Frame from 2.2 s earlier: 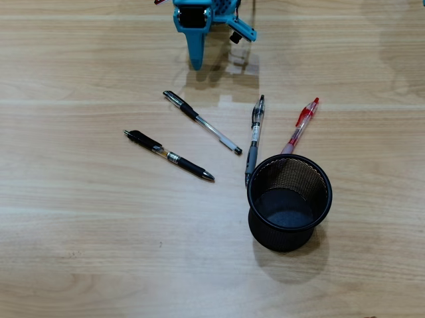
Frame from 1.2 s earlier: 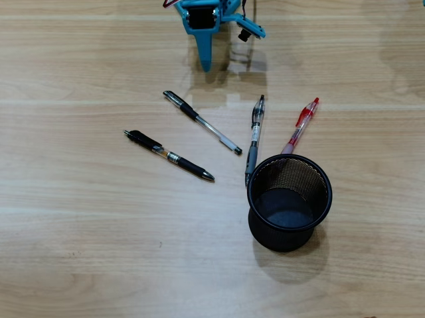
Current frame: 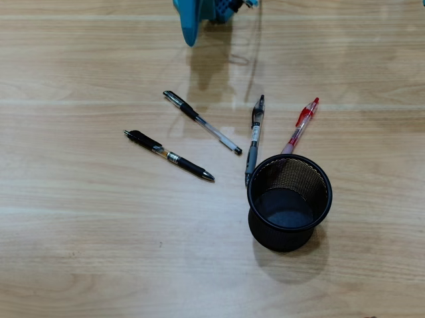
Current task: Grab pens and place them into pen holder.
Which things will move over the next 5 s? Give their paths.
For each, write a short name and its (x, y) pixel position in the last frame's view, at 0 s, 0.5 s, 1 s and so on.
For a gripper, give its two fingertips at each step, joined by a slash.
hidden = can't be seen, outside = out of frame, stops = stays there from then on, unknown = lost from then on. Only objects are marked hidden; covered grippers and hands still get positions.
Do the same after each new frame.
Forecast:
black retractable pen: (169, 156) (169, 156) (169, 156) (169, 156) (169, 156) (169, 156) (171, 154) (170, 132) (165, 98) (192, 82) (267, 92)
blue robot gripper: (191, 46)/(192, 44) (178, 47)/(183, 47) (170, 83)/(178, 80) (163, 126)/(173, 119) (157, 147)/(173, 132) (157, 161)/(176, 143) (163, 161)/(176, 148) (163, 137)/(173, 129) (158, 103)/(169, 97) (184, 88)/(197, 82) (257, 101)/(273, 96)

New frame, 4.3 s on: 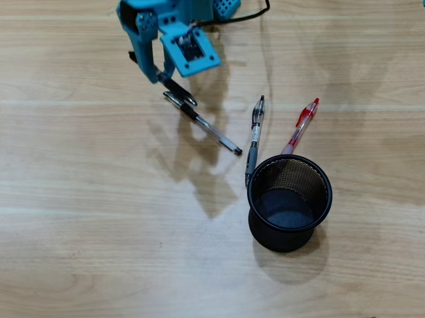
black retractable pen: (163, 78) (237, 88) (311, 98) (312, 130) (295, 167) (283, 193) (293, 178) (299, 184) (294, 180) (293, 180) (301, 189)
blue robot gripper: (155, 82)/(167, 77) (228, 96)/(243, 91) (301, 109)/(319, 105) (302, 137)/(324, 130) (284, 167)/(312, 158) (273, 186)/(301, 176) (273, 150)/(285, 148) (213, 94)/(220, 94) (200, 85)/(205, 83) (180, 107)/(201, 92) (182, 123)/(203, 108)

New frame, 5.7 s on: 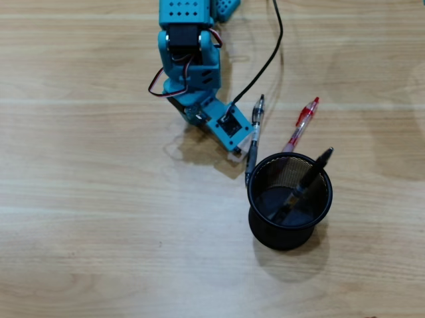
black retractable pen: (301, 187) (299, 186) (290, 180) (290, 180) (290, 180) (290, 180) (291, 181) stops
clear capped pen: (203, 122) (201, 109) (218, 76) (276, 82) (320, 100) (332, 130) (316, 160) (301, 190) (292, 208) stops
blue robot gripper: (195, 125)/(203, 117) (193, 111)/(201, 104) (208, 80)/(218, 76) (264, 91)/(276, 89) (310, 114)/(323, 111) (325, 128)/(337, 124) (314, 119)/(325, 116) (304, 109)/(313, 109) (287, 89)/(294, 89) (270, 74)/(277, 74) (262, 99)/(271, 98)

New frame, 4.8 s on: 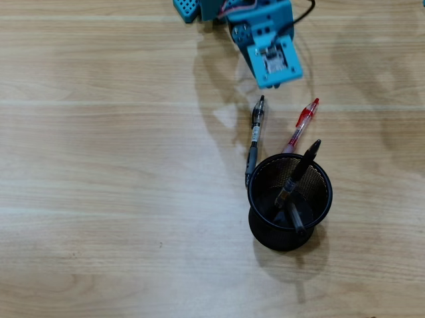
blue robot gripper: (270, 87)/(277, 87) (251, 117)/(262, 115) (242, 128)/(263, 125) (237, 133)/(263, 129) (239, 134)/(265, 130) (239, 133)/(265, 129) (242, 124)/(269, 119) (244, 115)/(271, 111) (244, 115)/(270, 112) (247, 128)/(272, 123) (245, 133)/(269, 128)

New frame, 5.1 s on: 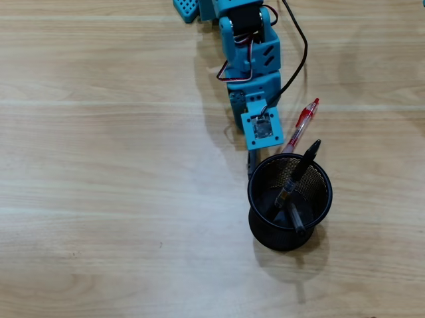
clear capped pen: (292, 208) (292, 208) (292, 208) (292, 208) (292, 208) (292, 208) (292, 208) (292, 208) (297, 209) (301, 209) (301, 209)
grey-grip pen: (253, 141) (259, 138) (243, 130) (267, 107) (292, 83) (316, 116) (304, 170) (293, 193) (286, 212) (283, 219) (283, 219)
red pen: (295, 138) (306, 139) (312, 137) stops
blue robot gripper: (244, 133)/(268, 128) (251, 130)/(263, 127) (237, 121)/(248, 119) (259, 104)/(271, 100) (281, 86)/(294, 80) (302, 125)/(318, 117) (296, 177)/(311, 171) (288, 191)/(307, 184) (294, 189)/(318, 180) (315, 156)/(333, 149) (341, 105)/(347, 103)

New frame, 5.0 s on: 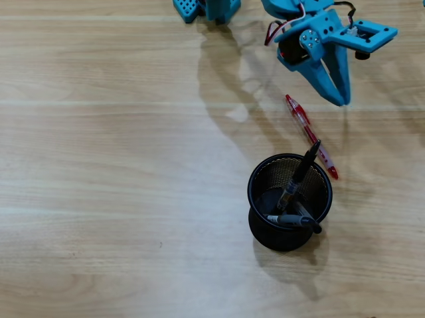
red pen: (312, 137) (312, 137) (312, 137) (312, 137) (312, 137) (312, 137) (312, 137) (306, 117) (301, 97) (272, 21) (280, 25)
blue robot gripper: (341, 105)/(347, 103) (323, 85)/(327, 83) (337, 96)/(343, 93) (304, 119)/(320, 109) (287, 137)/(316, 122) (291, 145)/(318, 130) (292, 148)/(317, 133) (292, 123)/(310, 112) (292, 98)/(303, 91) (267, 28)/(280, 21) (272, 32)/(282, 22)

